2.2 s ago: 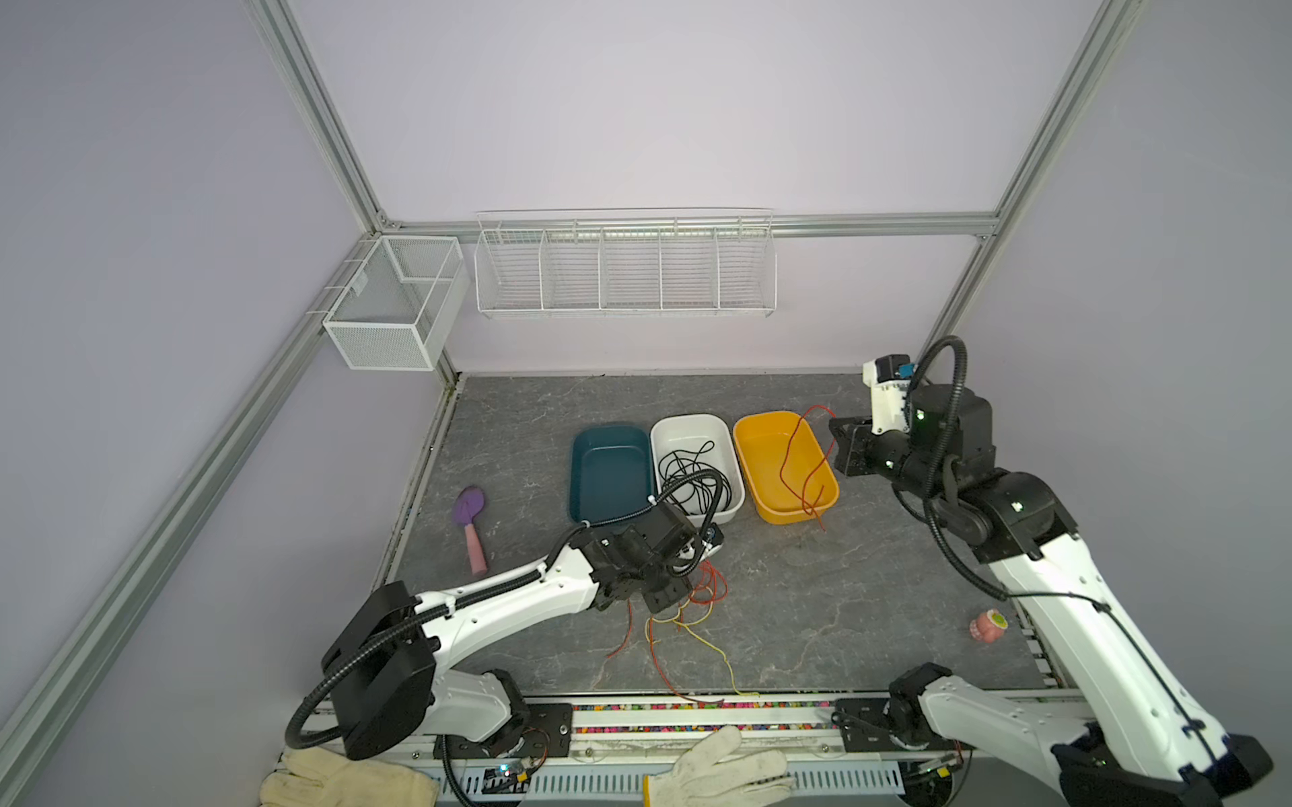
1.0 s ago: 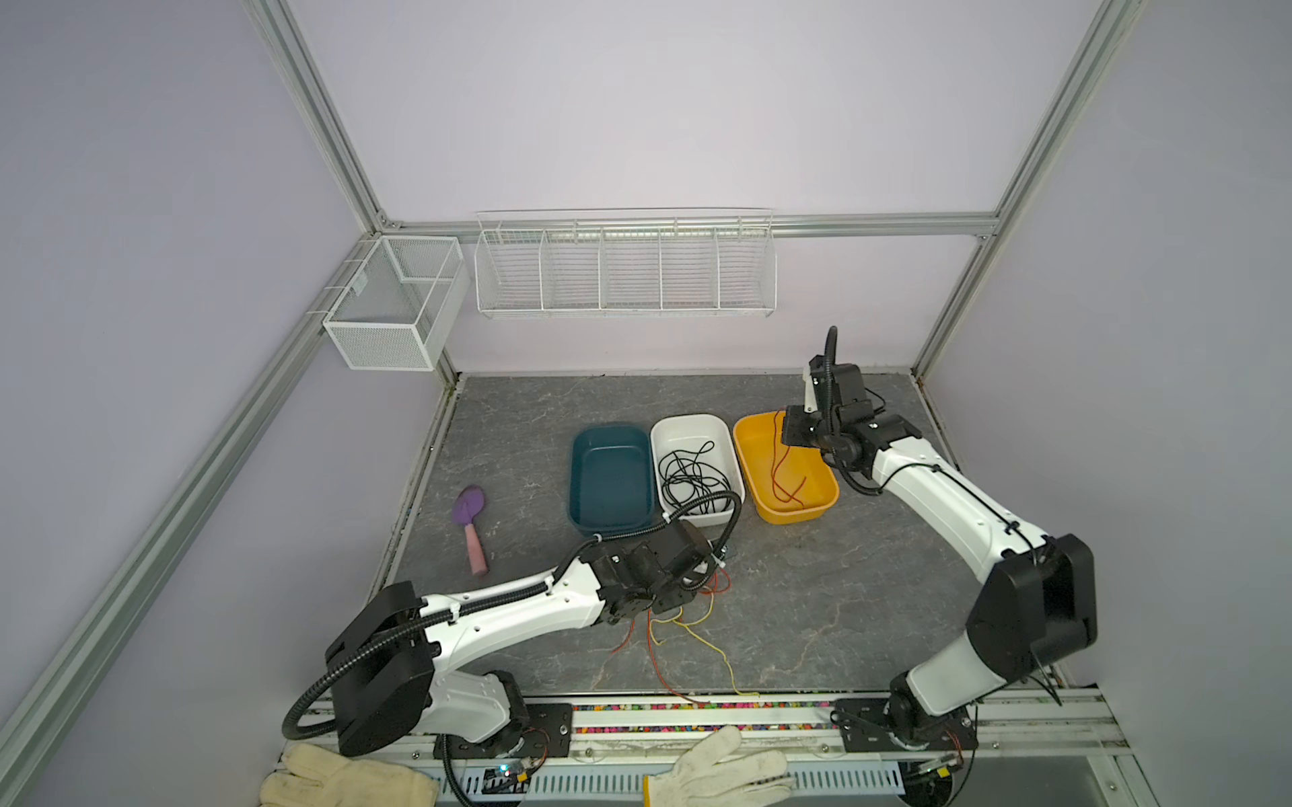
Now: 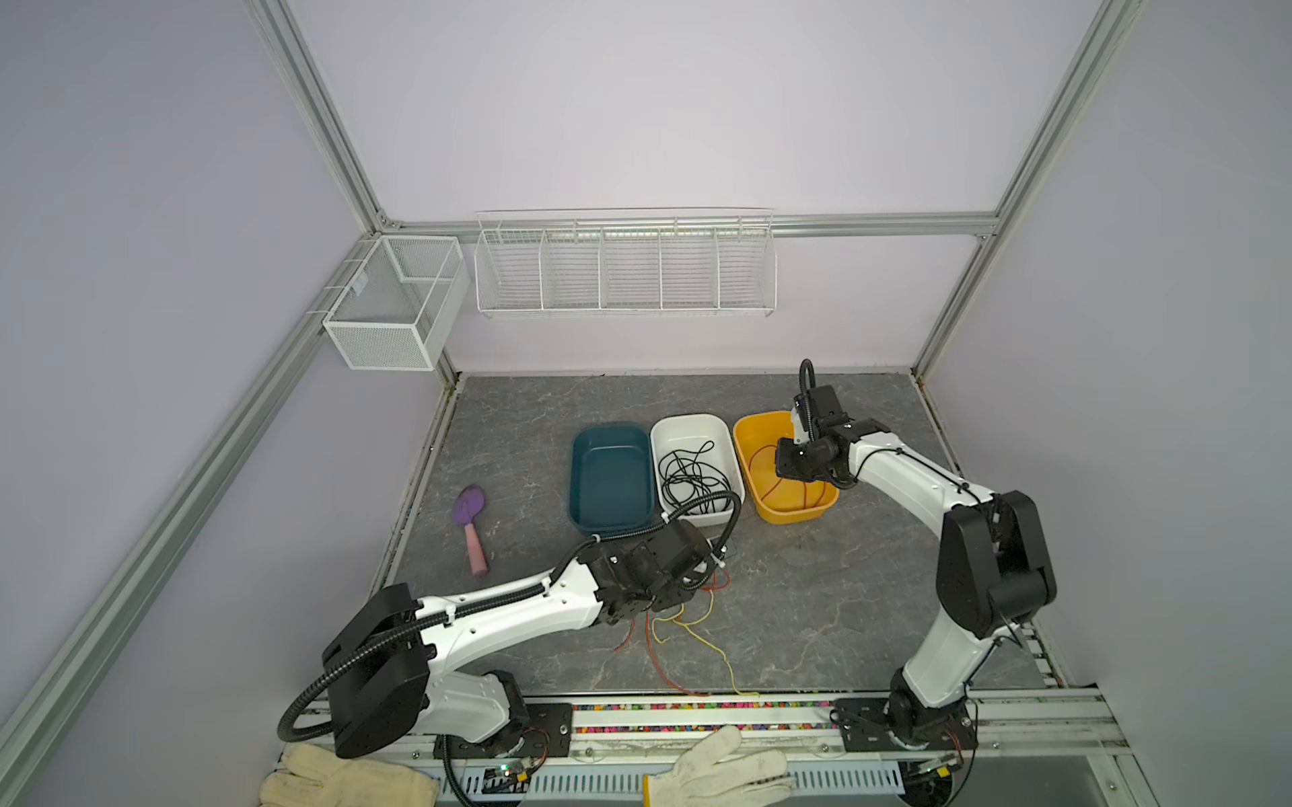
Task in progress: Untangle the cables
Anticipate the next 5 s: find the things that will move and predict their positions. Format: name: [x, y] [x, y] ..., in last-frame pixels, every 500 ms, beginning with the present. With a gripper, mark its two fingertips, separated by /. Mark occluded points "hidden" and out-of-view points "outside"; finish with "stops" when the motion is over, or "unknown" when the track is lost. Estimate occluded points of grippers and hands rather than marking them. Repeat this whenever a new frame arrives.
red cable: [674, 599] [673, 599] [670, 599] [671, 599] [672, 599] [683, 594] [702, 575] [691, 557] [663, 543] [659, 526] [697, 498]
long red cable: [682, 623] [682, 623] [678, 623] [679, 623] [682, 623] [696, 619] [718, 603] [733, 585] [736, 577] [722, 585] [719, 587]
yellow cable: [697, 636] [697, 636] [697, 636] [697, 636] [698, 636] [705, 634] [729, 623] [743, 614] [741, 614] [731, 617] [729, 617]
robot's left gripper: [677, 560]/[678, 562] [676, 563]/[677, 566] [672, 569]/[673, 571] [676, 570]/[677, 572] [679, 573]/[681, 575] [681, 572]/[682, 574] [681, 573]/[682, 576] [664, 550]/[666, 552] [632, 539]/[633, 541] [621, 521]/[623, 524] [678, 499]/[680, 501]
robot's right gripper: [780, 468]/[785, 469] [781, 463]/[795, 465] [742, 514]/[762, 514] [731, 570]/[746, 562] [717, 584]/[727, 576] [726, 578]/[727, 577] [774, 541]/[776, 540] [794, 541]/[796, 541] [796, 568]/[797, 568] [781, 566]/[783, 566] [772, 561]/[791, 561]

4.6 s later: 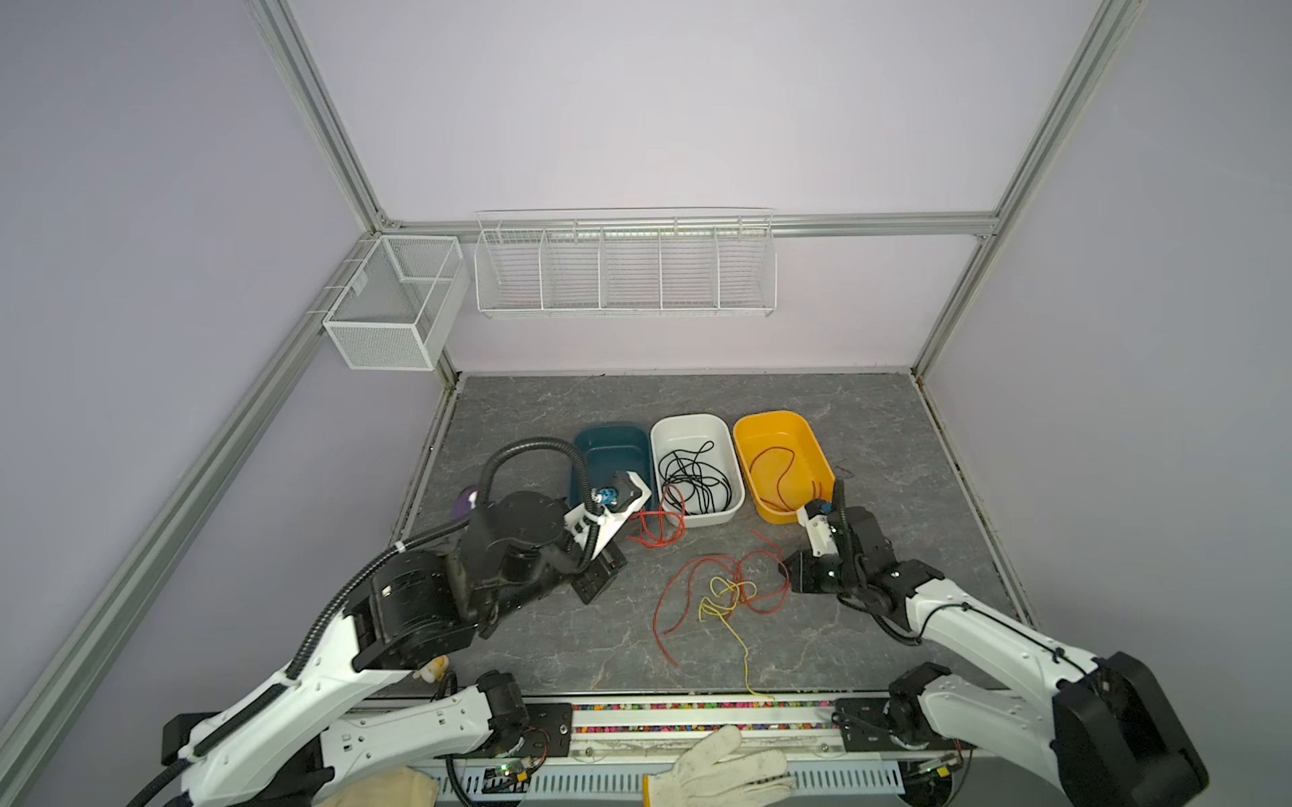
red cable: [658, 523] [707, 492] [760, 477] [782, 468] [789, 465] [791, 468] [790, 473] [790, 477] stops
robot's left gripper: [635, 520]/[637, 522] [687, 490]/[689, 493] [731, 469]/[733, 471] [766, 452]/[768, 454] [782, 437]/[783, 439] [789, 444]/[791, 446] [780, 454]/[781, 455] [776, 464]/[777, 466] [770, 456]/[777, 464] [762, 436]/[785, 459] [735, 436]/[772, 481]
robot's right gripper: [778, 568]/[781, 568] [773, 559]/[795, 557] [777, 560]/[802, 555] [781, 561]/[804, 551] [809, 554]/[841, 547] [815, 554]/[851, 552] [816, 554]/[850, 553] [813, 555]/[848, 555] [813, 555]/[848, 555] [807, 556]/[843, 558] [792, 565]/[830, 568]

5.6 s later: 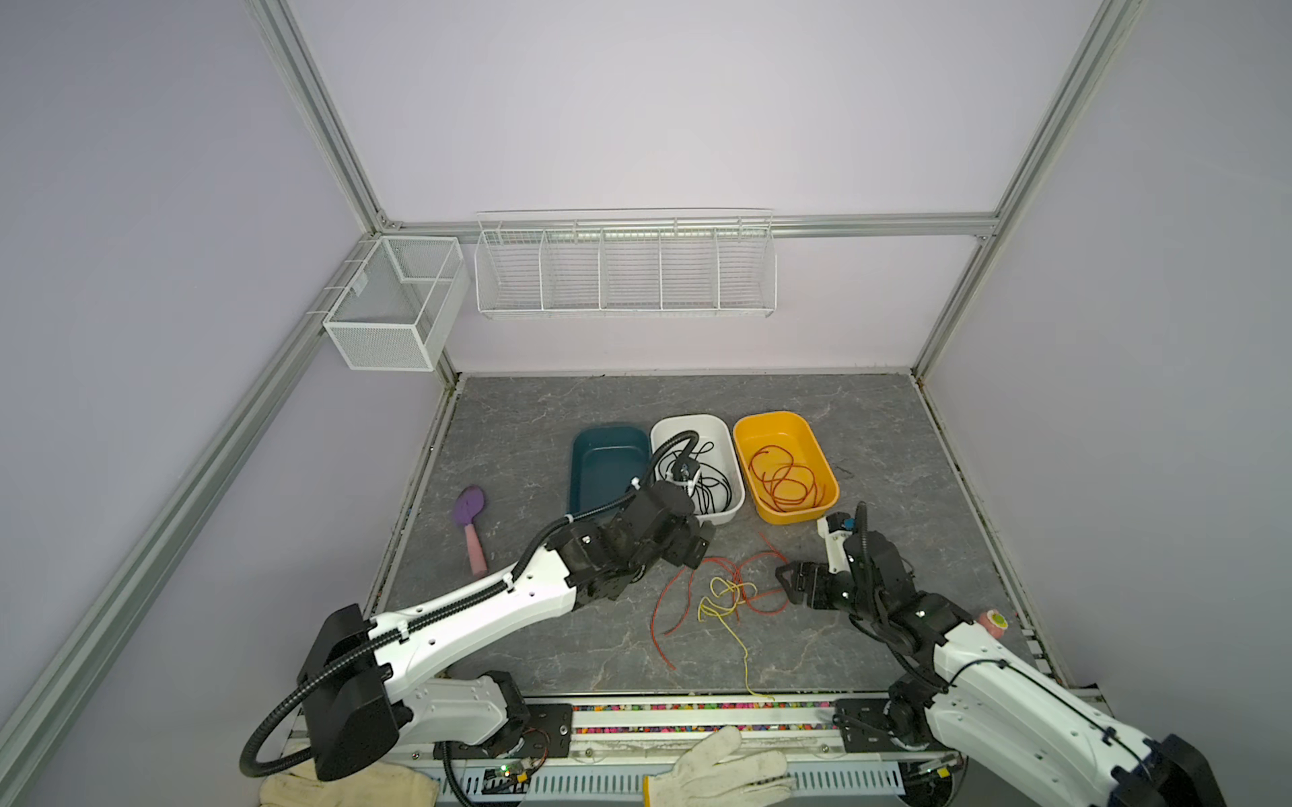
long red cable: [721, 587] [721, 587] [720, 588] [718, 590] [715, 592] [711, 593] [713, 593] [715, 592] [728, 584] [746, 571] [765, 559]
robot's left gripper: [655, 495]/[707, 524] [641, 545]/[687, 566] [643, 573]/[681, 589] [645, 577]/[679, 591] [653, 585]/[683, 597] [664, 597]/[689, 609] [675, 600]/[695, 610] [682, 598]/[701, 607] [688, 601]/[704, 609] stops
robot's right gripper: [776, 572]/[812, 575] [775, 572]/[802, 574] [775, 574]/[795, 576] [774, 574]/[791, 575] [776, 578]/[781, 578] [768, 569]/[769, 569] [756, 569]/[762, 568] [751, 573]/[752, 573] [769, 545]/[770, 545] [788, 527]/[790, 527] [819, 505]/[820, 505]

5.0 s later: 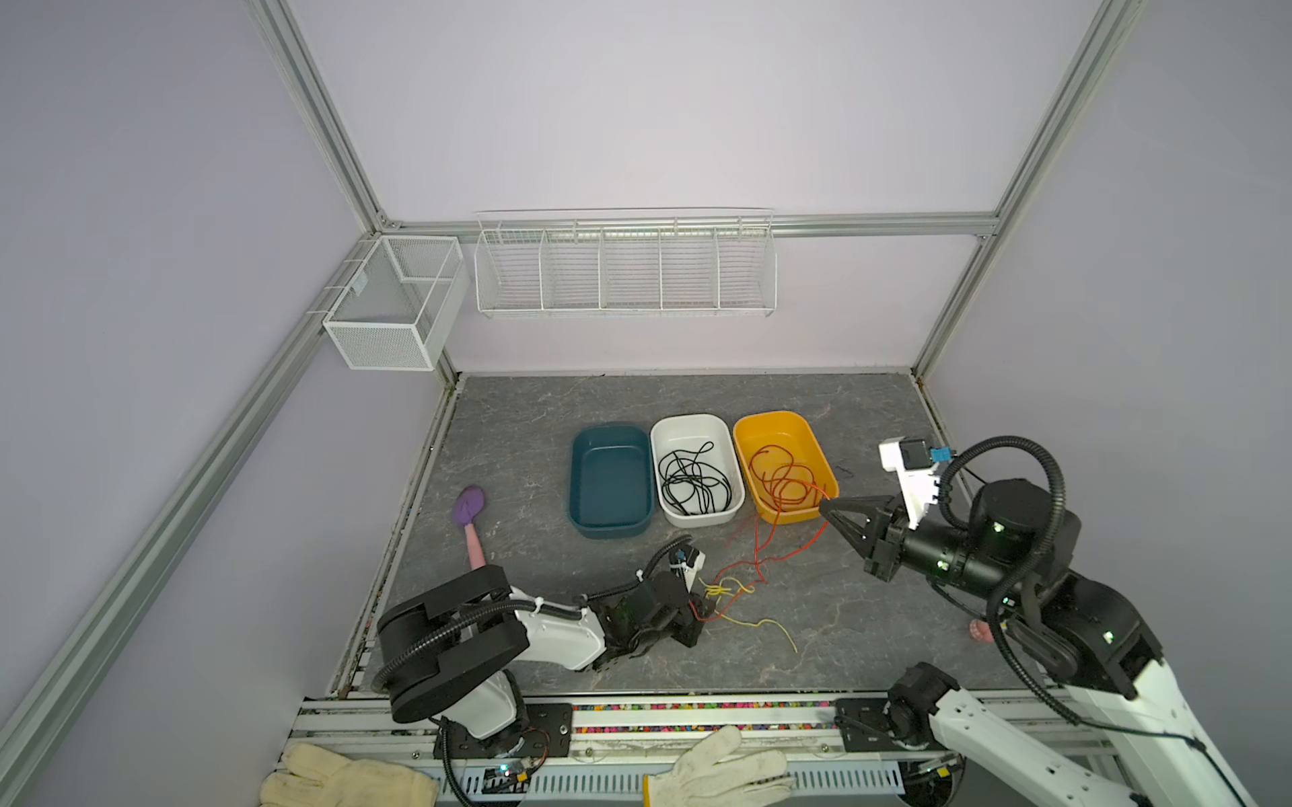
long red cable: [765, 559] [784, 548] [795, 538] [793, 538] [780, 541] [774, 535] [776, 533] [773, 527] [790, 496] [793, 476] [780, 486]
robot's left gripper: [698, 600]/[713, 608] [702, 600]/[717, 607] [686, 596]/[707, 609] [667, 570]/[694, 595] [703, 561]/[732, 584] [751, 561]/[780, 587] [733, 559]/[763, 586] [708, 568]/[741, 597] [715, 532]/[753, 582] [712, 538]/[728, 604] [703, 551]/[712, 611]
robot's right gripper: [819, 505]/[820, 505] [852, 486]/[853, 485] [844, 486]/[845, 484] [828, 484]/[829, 483] [813, 480]/[814, 479] [808, 480]/[810, 480] [832, 476]/[833, 475] [826, 463]/[827, 462] [840, 420]/[842, 420] [853, 374]/[856, 374] [830, 361]/[832, 361]

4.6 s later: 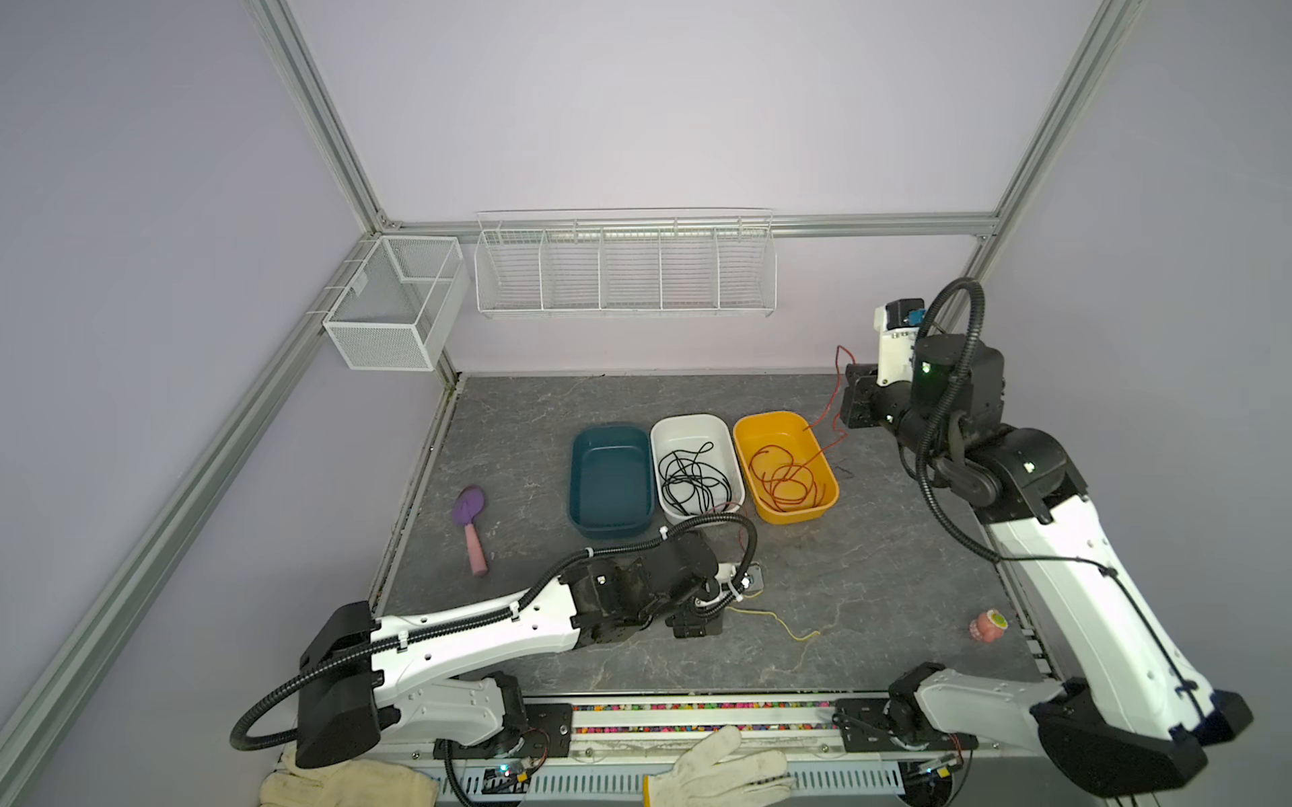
long red cable: [793, 472] [777, 490] [764, 506] [758, 517] [757, 522] [755, 524] [755, 525] [755, 525] [754, 526] [750, 529] [746, 539]
robot's left gripper: [707, 541]/[719, 606] [706, 550]/[715, 610] [706, 543]/[714, 601] [701, 544]/[709, 602] [702, 544]/[708, 602] [703, 545]/[709, 603] [703, 545]/[709, 603] [703, 545]/[708, 603] [702, 544]/[707, 602] [699, 542]/[705, 600] [679, 526]/[694, 581]
robot's right gripper: [848, 369]/[851, 369] [824, 361]/[827, 361] [804, 390]/[806, 390] [787, 428]/[789, 428] [782, 447]/[783, 447] [778, 466]/[780, 466] [773, 473]/[775, 473] [769, 477]/[771, 477] [765, 470]/[777, 470] [760, 473]/[782, 474] [732, 526]/[760, 526]

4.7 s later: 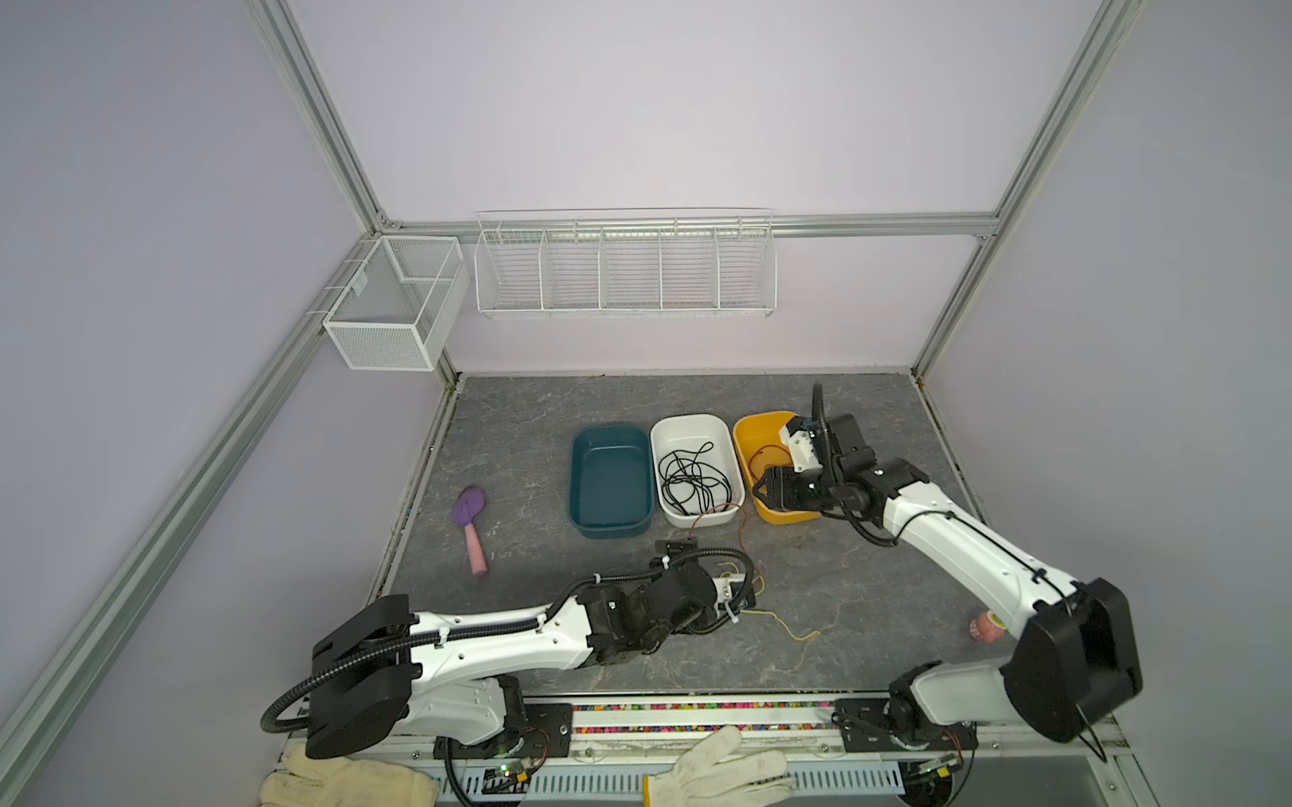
long red cable: [749, 531] [744, 544] [738, 557] [735, 564] [735, 565] [735, 565] [734, 564] [729, 557] [734, 547] [741, 533] [731, 517]
robot's left gripper: [695, 539]/[702, 596] [662, 518]/[684, 571] [616, 544]/[645, 596] [634, 559]/[653, 616] stops
robot's right gripper: [753, 491]/[779, 493] [719, 541]/[748, 537] [684, 550]/[715, 543] [673, 545]/[702, 540] [675, 545]/[696, 541] [678, 542]/[688, 540] [681, 543]/[684, 542] [682, 528]/[683, 527] [698, 512]/[699, 512] [709, 491]/[710, 490] [705, 472]/[706, 471]

